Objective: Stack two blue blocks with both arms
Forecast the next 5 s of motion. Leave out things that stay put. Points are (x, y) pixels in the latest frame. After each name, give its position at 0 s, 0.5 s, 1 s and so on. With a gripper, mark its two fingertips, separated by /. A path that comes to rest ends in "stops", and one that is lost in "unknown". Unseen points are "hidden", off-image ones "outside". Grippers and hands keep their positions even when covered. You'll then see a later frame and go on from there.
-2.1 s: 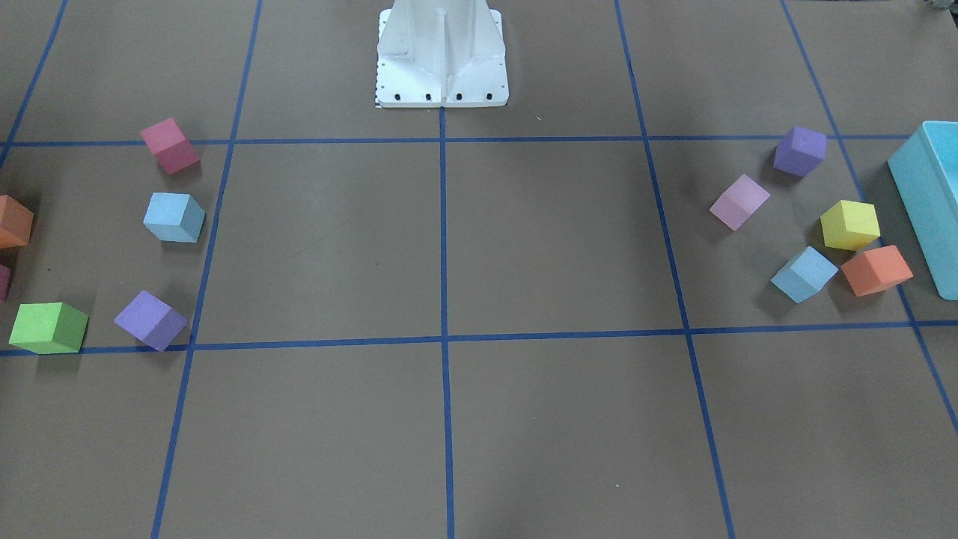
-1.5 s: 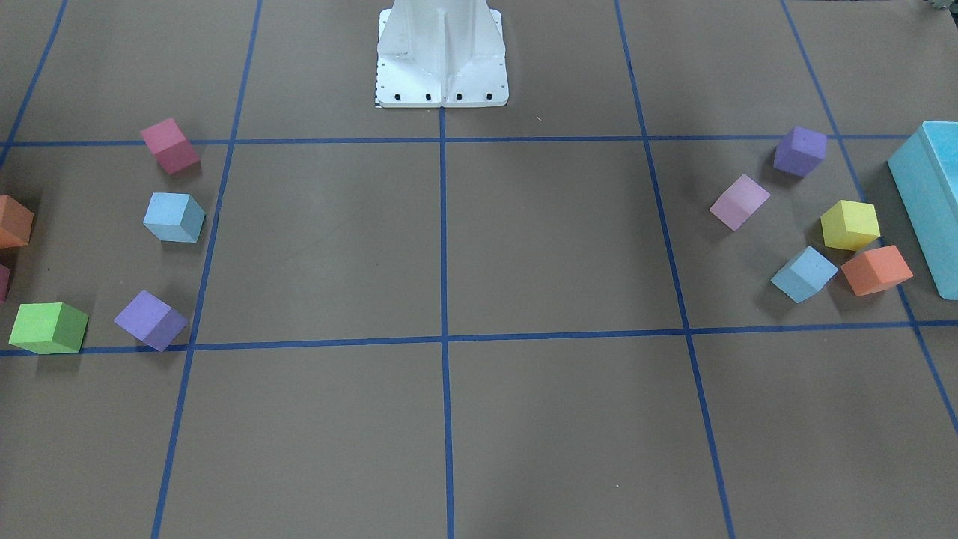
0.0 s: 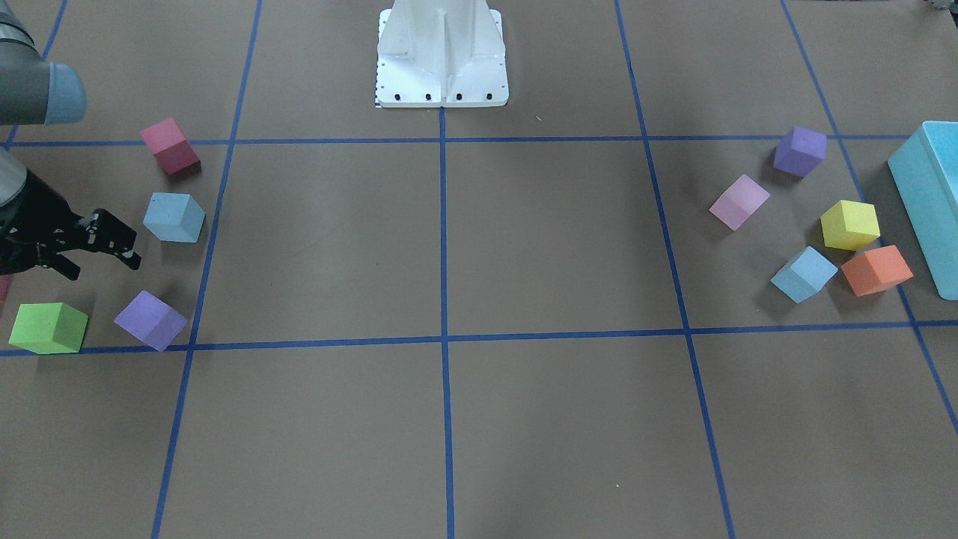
robot's right gripper: (131, 265)/(74, 275) (170, 238)/(119, 247) (181, 223)/(131, 227) (157, 204)/(106, 205) (183, 208)/(132, 207) (194, 209)/(142, 207) (205, 205)/(154, 205) (209, 206)/(160, 206) (201, 209)/(148, 211) (205, 219)/(152, 222) (204, 223)/(154, 225)

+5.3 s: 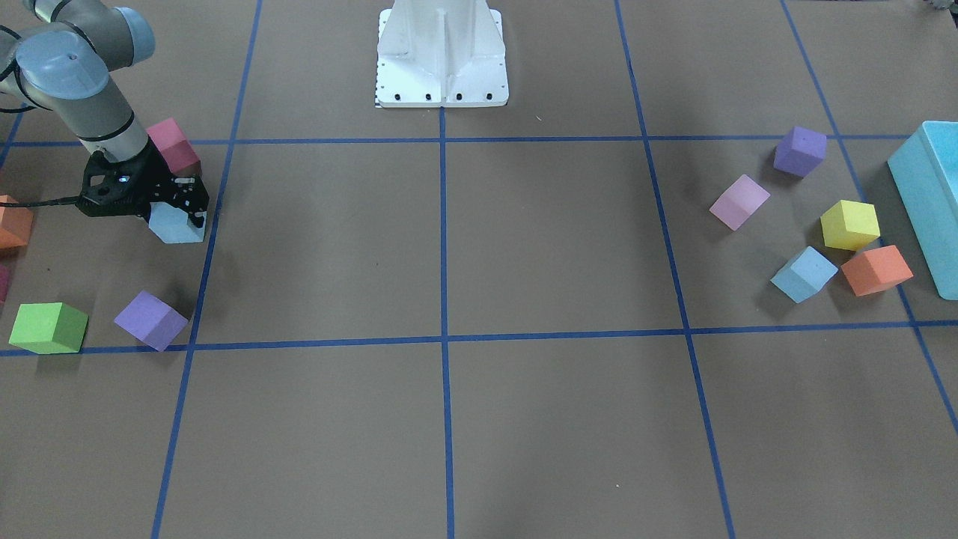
light blue block: (177, 219) (216, 223) (256, 228) (296, 233) (348, 241) (401, 249) (437, 254) (443, 253) stops
robot's right gripper: (200, 224)/(159, 226) (199, 225)/(162, 227) (222, 234)/(184, 235) (313, 241)/(273, 240) (394, 249)/(355, 248) (437, 261)/(399, 261) (454, 260)/(418, 261) (465, 256)/(429, 257) (468, 255)/(426, 256) (466, 260)/(414, 262) (347, 312)/(284, 320)

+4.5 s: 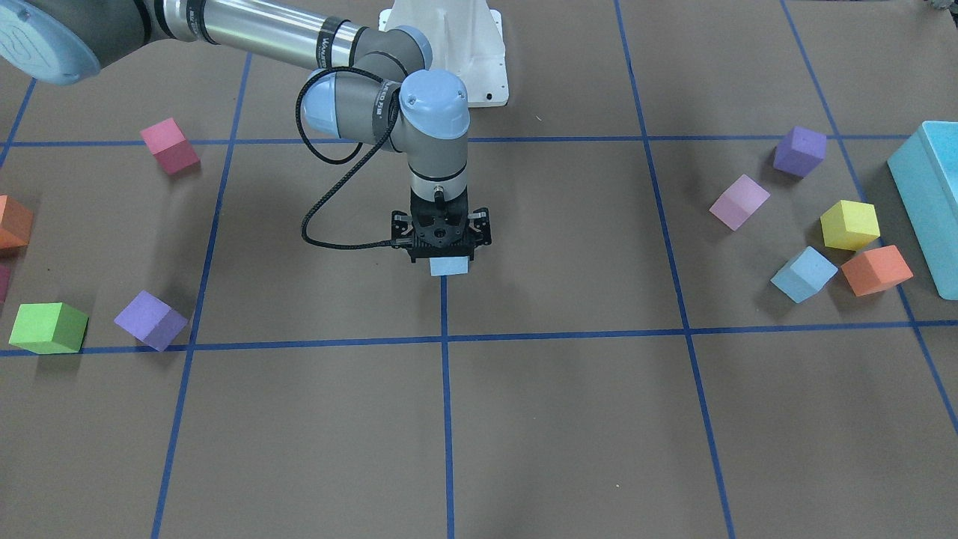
robot's left gripper: outside outside outside/(914, 236) (887, 290)/(835, 252) (863, 305)/(816, 267) (842, 301)/(797, 264) (844, 296)/(800, 260) (832, 294)/(790, 258) (826, 296)/(786, 261) (824, 298)/(785, 265) (819, 296)/(786, 268)
robot's right gripper: (466, 260)/(414, 262) (347, 312)/(284, 320) (117, 353)/(41, 369) outside outside outside outside outside stops

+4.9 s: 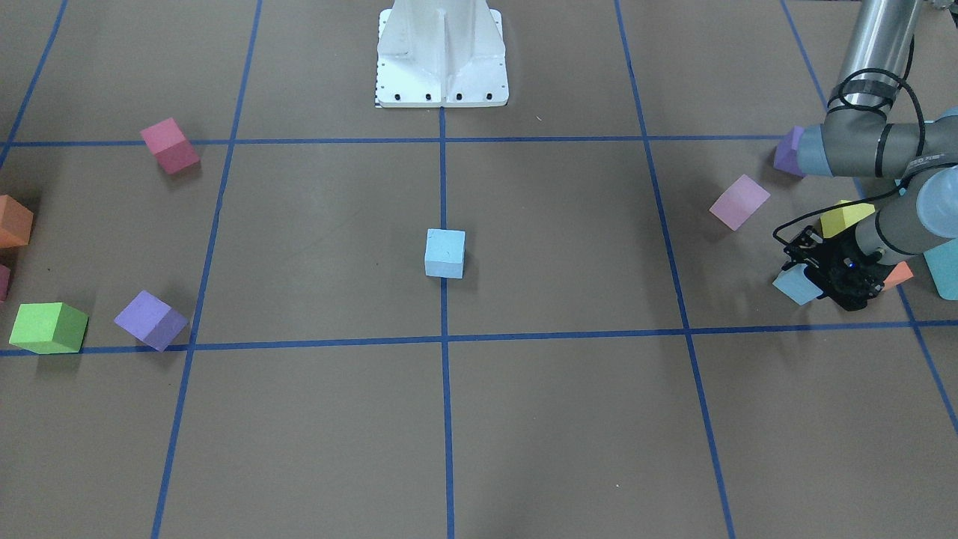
light blue block: (804, 277) (787, 275) (739, 265) (620, 237) (542, 226) (488, 227) (453, 228) (450, 228) stops
robot's left gripper: (820, 296)/(786, 268) (811, 294)/(785, 271) (766, 280)/(737, 260) (638, 242)/(604, 232) (535, 213)/(499, 209) (483, 213)/(447, 209) (472, 238)/(437, 231) (471, 243)/(436, 236) stops

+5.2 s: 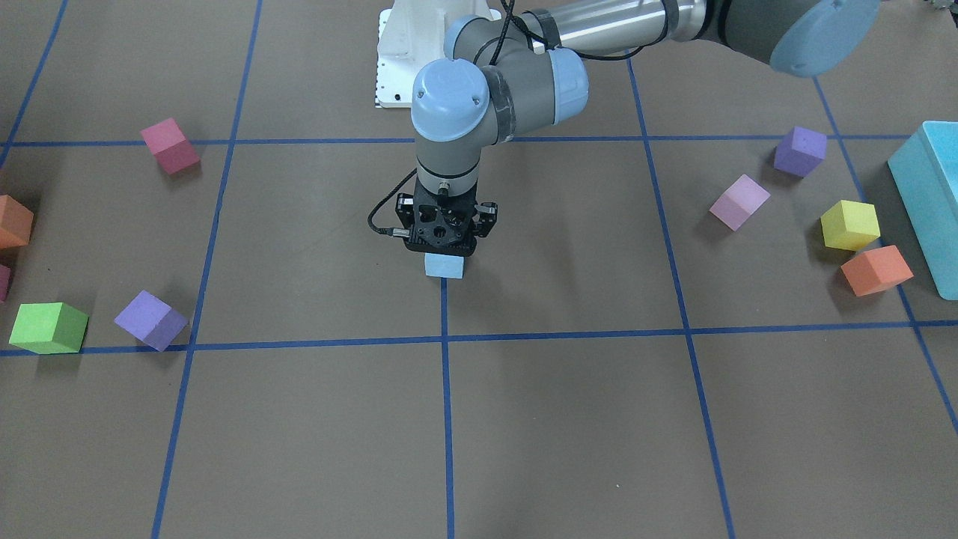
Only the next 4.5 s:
robot's left gripper: (464, 243)/(429, 239) (464, 241)/(430, 236) (464, 241)/(430, 237) (465, 239)/(427, 234) (468, 236)/(422, 230) (511, 229)/(452, 215) (737, 235)/(674, 213) (955, 233)/(890, 216) outside outside

